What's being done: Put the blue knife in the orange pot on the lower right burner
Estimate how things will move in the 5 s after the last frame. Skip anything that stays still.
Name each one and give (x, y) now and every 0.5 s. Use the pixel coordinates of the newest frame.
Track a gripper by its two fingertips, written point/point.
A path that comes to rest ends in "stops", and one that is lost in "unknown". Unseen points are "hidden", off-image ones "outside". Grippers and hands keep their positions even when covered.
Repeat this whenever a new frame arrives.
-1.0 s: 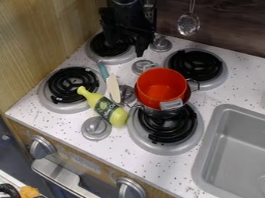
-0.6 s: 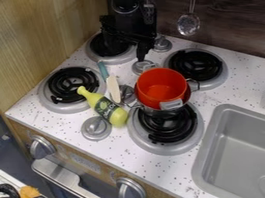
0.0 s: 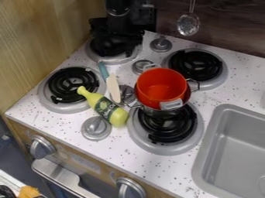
toy knife with blue handle: (111, 83) (111, 83) (111, 83) (111, 83) (111, 83) (110, 85) (109, 86) (112, 86) (109, 77) (105, 65) (101, 53)
black robot gripper: (101, 52)/(129, 57) (89, 63)/(116, 64) (90, 64)/(116, 67) (90, 67)/(114, 70) (94, 69)/(118, 71) (98, 69)/(116, 71) (102, 70)/(111, 71) (106, 70)/(115, 70) (101, 61)/(110, 61) (93, 50)/(102, 49) (86, 39)/(94, 37)

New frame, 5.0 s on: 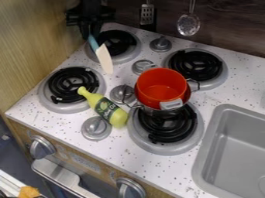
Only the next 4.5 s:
toy knife with blue handle: (101, 53) (113, 51) (152, 66) (181, 75) (188, 85) (193, 93) (193, 89) (185, 87) stops
black robot gripper: (86, 39)/(94, 37) (89, 37)/(97, 34) (120, 51)/(128, 46) (142, 61)/(150, 55) (150, 71)/(158, 65) (153, 81)/(160, 74) (150, 81)/(162, 72) (139, 79)/(161, 67) (125, 67)/(152, 59) (106, 57)/(137, 58)

